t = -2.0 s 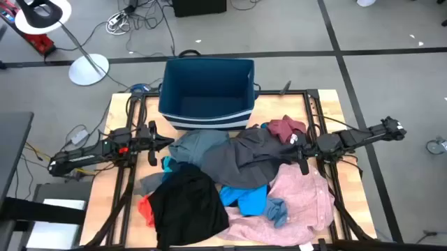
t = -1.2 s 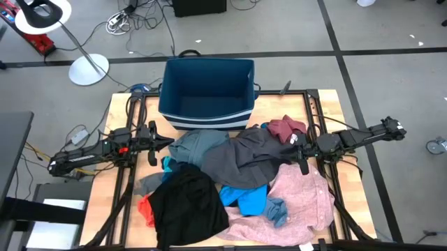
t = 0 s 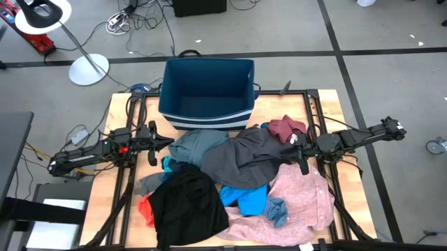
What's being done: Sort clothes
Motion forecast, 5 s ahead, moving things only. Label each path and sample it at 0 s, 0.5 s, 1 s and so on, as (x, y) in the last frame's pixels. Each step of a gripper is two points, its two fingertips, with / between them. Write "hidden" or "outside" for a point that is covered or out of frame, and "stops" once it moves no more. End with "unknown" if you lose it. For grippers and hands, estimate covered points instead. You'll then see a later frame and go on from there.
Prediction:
robot's left gripper: (175, 141)/(175, 141) (175, 141)/(175, 141) (175, 141)/(175, 141) (167, 135)/(167, 136) (166, 134)/(166, 135) (182, 151)/(182, 152) (183, 172)/(183, 172) (192, 182)/(191, 187) (197, 180)/(196, 189) (194, 169)/(194, 177) (194, 176)/(195, 180)

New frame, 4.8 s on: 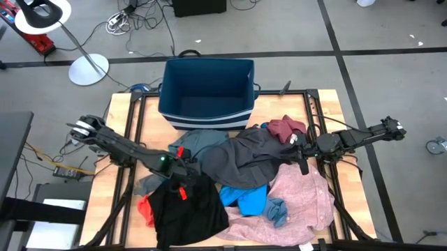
black garment: (187, 206) (189, 207) (201, 200) (203, 162) (206, 123) (208, 85) (214, 85) (221, 85) (219, 92) (216, 96) (213, 100)
robot's left gripper: (195, 171)/(195, 179) (198, 181)/(198, 181) (208, 175)/(208, 175) (214, 154)/(214, 154) (211, 105)/(211, 105) (188, 33)/(188, 33) (186, 5)/(186, 5) (209, 46)/(209, 46) (208, 71)/(208, 71) (214, 93)/(214, 93) (217, 103)/(217, 103)

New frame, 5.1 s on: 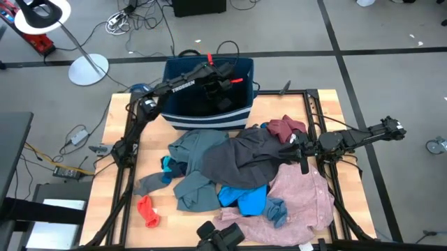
robot's left gripper: (217, 104)/(217, 104) (223, 102)/(224, 104) (219, 100)/(223, 104) (218, 88)/(222, 93) (216, 94)/(220, 100) (210, 124)/(212, 132) (192, 144)/(195, 151) (171, 157)/(174, 162) (171, 168)/(173, 173) (176, 168)/(178, 174) (182, 174)/(182, 174)

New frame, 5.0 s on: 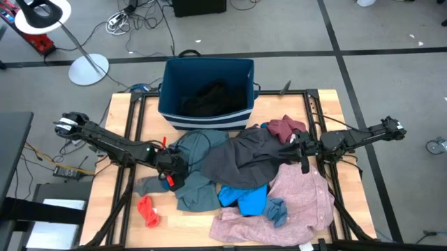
navy blue sock: (177, 169) (186, 158) (191, 127) (196, 96) (207, 86) (214, 89) (212, 97) hidden hidden hidden hidden
robot's left gripper: (182, 174)/(182, 174) (185, 160)/(185, 160) (182, 130)/(182, 130) (190, 96)/(190, 96) (209, 86)/(210, 86) (209, 75)/(212, 80) (206, 86)/(209, 92) (198, 112)/(202, 119) (206, 158)/(209, 165) (202, 163)/(205, 169) (194, 166)/(197, 173)
robot's right gripper: (279, 155)/(278, 151) (279, 155)/(278, 151) (279, 155)/(278, 151) (279, 155)/(278, 151) (279, 155)/(278, 151) (279, 155)/(278, 151) (279, 155)/(278, 151) (279, 155)/(278, 151) (279, 155)/(278, 151) (278, 156)/(277, 152) (262, 159)/(262, 155)

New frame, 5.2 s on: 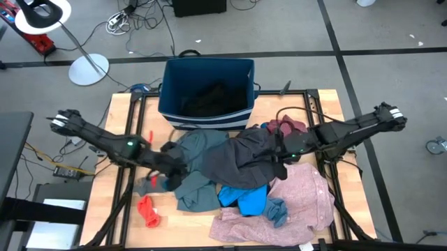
dark gray garment: (246, 159) (246, 159) (246, 159) (246, 159) (246, 159) (245, 158) (238, 153) (231, 149) (221, 122) (212, 69) (209, 63)
robot's left gripper: (187, 166)/(189, 173) (175, 162)/(176, 169) (176, 163)/(177, 169) (176, 163)/(177, 169) stops
robot's right gripper: (258, 160)/(258, 156) (265, 182)/(265, 181) (257, 173)/(258, 172) (249, 161)/(250, 155) (248, 156)/(249, 143) (247, 157)/(247, 151) (245, 149)/(245, 148) (236, 130)/(237, 129) (227, 96)/(228, 95) (226, 42)/(227, 40) (214, 43)/(214, 42)

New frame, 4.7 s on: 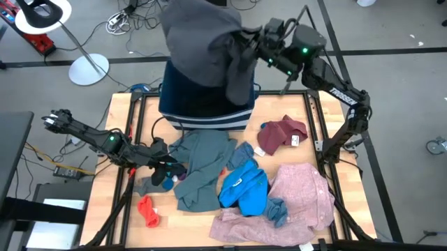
dark gray garment: (210, 45) (209, 75) (215, 89) stops
robot's left gripper: (177, 162)/(178, 169) (178, 159)/(179, 165) (178, 159)/(179, 165) (178, 159)/(179, 165) (178, 159)/(179, 165) (181, 159)/(182, 166) (185, 158)/(185, 165) stops
robot's right gripper: (231, 28)/(232, 27) (205, 52)/(206, 51) (215, 74)/(216, 73) (214, 83)/(218, 78) (234, 90)/(238, 83) (244, 120)/(248, 112) (249, 153)/(253, 144) (253, 178)/(255, 170) (259, 178)/(259, 170) (256, 176)/(255, 168) (249, 176)/(248, 173)

